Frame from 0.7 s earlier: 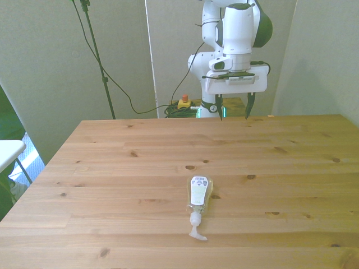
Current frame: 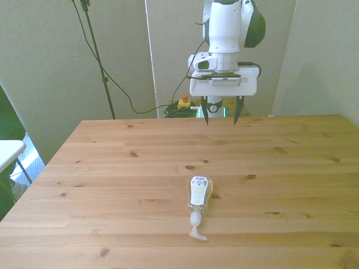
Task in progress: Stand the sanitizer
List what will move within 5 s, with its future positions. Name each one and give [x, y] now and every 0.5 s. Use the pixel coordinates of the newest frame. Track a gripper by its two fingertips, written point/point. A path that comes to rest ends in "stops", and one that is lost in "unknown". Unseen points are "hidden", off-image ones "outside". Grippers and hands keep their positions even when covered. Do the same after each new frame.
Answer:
clear sanitizer pump bottle: [199, 203] [199, 203] [199, 203] [199, 203] [198, 203] [197, 203] [196, 203] [200, 199] [203, 195] [202, 191] [195, 189]
robot gripper: [208, 125]/[234, 125] [191, 158]/[223, 162] [180, 192]/[215, 200] [179, 225]/[216, 234] [182, 231]/[211, 239] [184, 232]/[203, 237] [187, 233]/[196, 235] [185, 216]/[194, 219] [184, 199]/[192, 203] [185, 178]/[191, 185] [183, 167]/[187, 174]

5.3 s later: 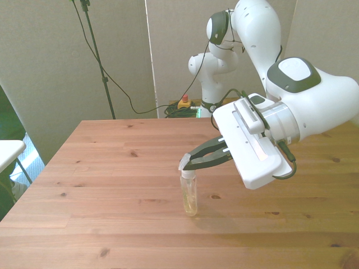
clear sanitizer pump bottle: [188, 188] [188, 191] [187, 193] [188, 192] [191, 187] [194, 184] [197, 183] stops
robot gripper: [182, 161]/[184, 169] [181, 163]/[184, 171] [181, 166]/[183, 174] [184, 162]/[186, 177] [185, 157]/[190, 181] [189, 156]/[199, 187] [197, 158]/[209, 188] [201, 154]/[215, 182] [204, 147]/[222, 170] [210, 139]/[234, 154] [215, 131]/[245, 138]

